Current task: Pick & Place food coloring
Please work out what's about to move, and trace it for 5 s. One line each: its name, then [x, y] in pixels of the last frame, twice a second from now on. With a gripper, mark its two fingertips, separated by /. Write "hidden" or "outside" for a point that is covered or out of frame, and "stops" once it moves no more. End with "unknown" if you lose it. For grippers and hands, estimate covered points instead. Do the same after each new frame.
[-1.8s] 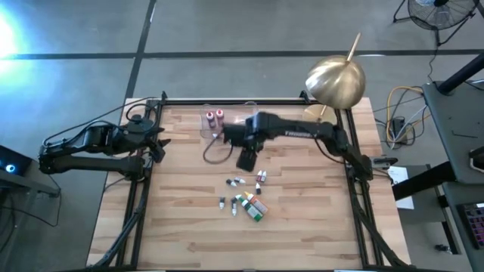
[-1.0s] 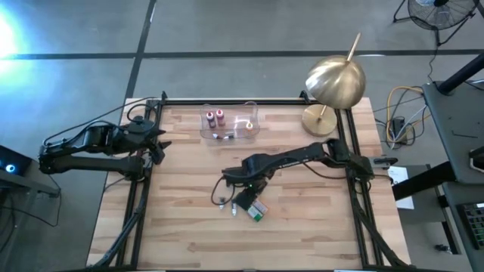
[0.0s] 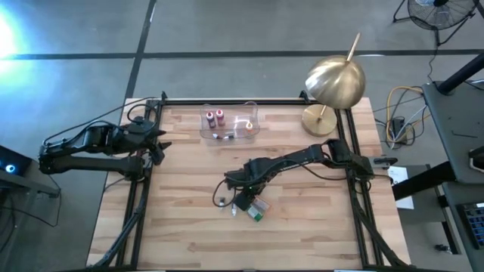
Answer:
orange food coloring bottle: [258, 201] [258, 199] [258, 189] [256, 141] [267, 142] [274, 144] stops
robot's right gripper: [250, 197]/[253, 194] [252, 197]/[256, 192] [248, 186]/[251, 183] [255, 137]/[260, 136] [267, 138]/[272, 138] [273, 136]/[278, 136] [274, 138]/[279, 138] [271, 138]/[277, 138] [268, 139]/[277, 139] [269, 146]/[281, 144] [268, 146]/[280, 143]

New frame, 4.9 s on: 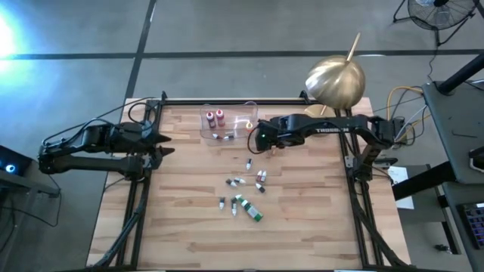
orange food coloring bottle: [273, 147] [273, 146] [273, 145] hidden hidden [249, 117] stops
robot's right gripper: [268, 145]/[280, 143] [270, 145]/[278, 143] [272, 145]/[275, 144] [256, 115]/[260, 114] [241, 104]/[245, 103] [244, 114]/[248, 113] [245, 116]/[251, 114] [243, 108]/[250, 106] [223, 123]/[230, 120] [247, 157]/[254, 154] [259, 191]/[263, 187]

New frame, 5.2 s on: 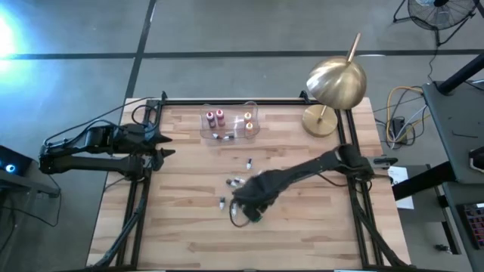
large green food coloring bottle: [250, 209] [250, 209] [251, 208] [253, 207] [251, 185] [245, 151] [232, 146] [228, 151] [228, 151] hidden hidden
robot's right gripper: [263, 205]/[265, 201] [247, 202]/[251, 197] [241, 207]/[248, 200] [247, 208]/[251, 202] [239, 182]/[243, 178] [245, 153]/[251, 151] [225, 148]/[231, 145] [224, 149]/[230, 146] [223, 150]/[231, 146] [222, 149]/[230, 145] [228, 160]/[236, 157]

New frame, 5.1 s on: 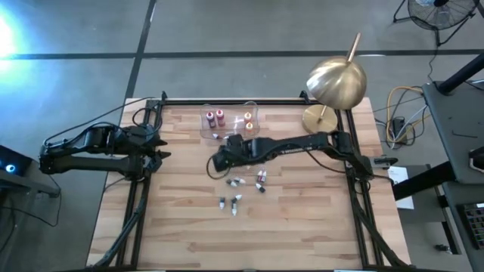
large green food coloring bottle: hidden [228, 150] [228, 150] [228, 150] [229, 153] [233, 164] [237, 176] stops
small pale dropper bottle: [240, 180] [240, 180] [240, 180] [240, 180] [240, 180] [241, 182] [241, 184] [241, 184] hidden hidden [241, 192]
robot's right gripper: [226, 158]/[234, 156] [228, 149]/[236, 147] [224, 151]/[232, 149] [225, 149]/[232, 146] [228, 148]/[233, 146] [228, 141]/[231, 140] [228, 128]/[228, 128] [237, 170]/[240, 166] [242, 188]/[250, 182] [240, 184]/[247, 178] [245, 181]/[251, 175]

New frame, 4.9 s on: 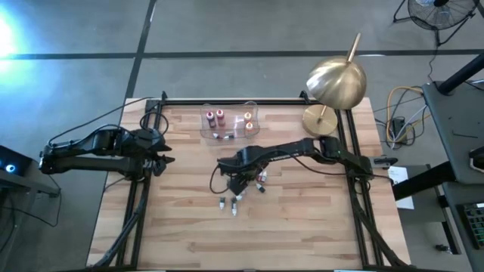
large green food coloring bottle: [238, 176] hidden hidden hidden [299, 235] [298, 235] [296, 236] [295, 236] [295, 236] hidden hidden
robot's right gripper: [244, 182]/[251, 176] [245, 179]/[248, 176] [260, 190]/[263, 188] [283, 229]/[287, 227] [304, 243]/[308, 240] [303, 240]/[310, 235] [294, 240]/[304, 231] [289, 234]/[297, 224] [288, 221]/[293, 210] [299, 238]/[301, 224] [297, 242]/[298, 229]

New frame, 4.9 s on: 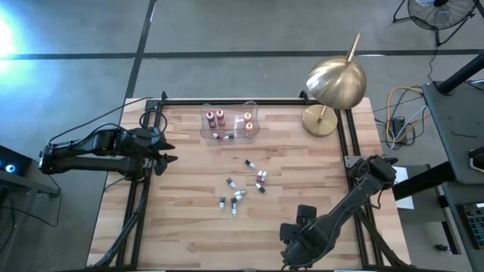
robot's right gripper: [298, 241]/[299, 227] [297, 242]/[298, 230] [298, 242]/[299, 232] [298, 241]/[300, 235] [297, 242]/[299, 232] [295, 237]/[297, 232] [274, 195]/[277, 192] [246, 135]/[251, 133] [236, 131]/[240, 129] [240, 134]/[244, 132] [239, 132]/[245, 129]

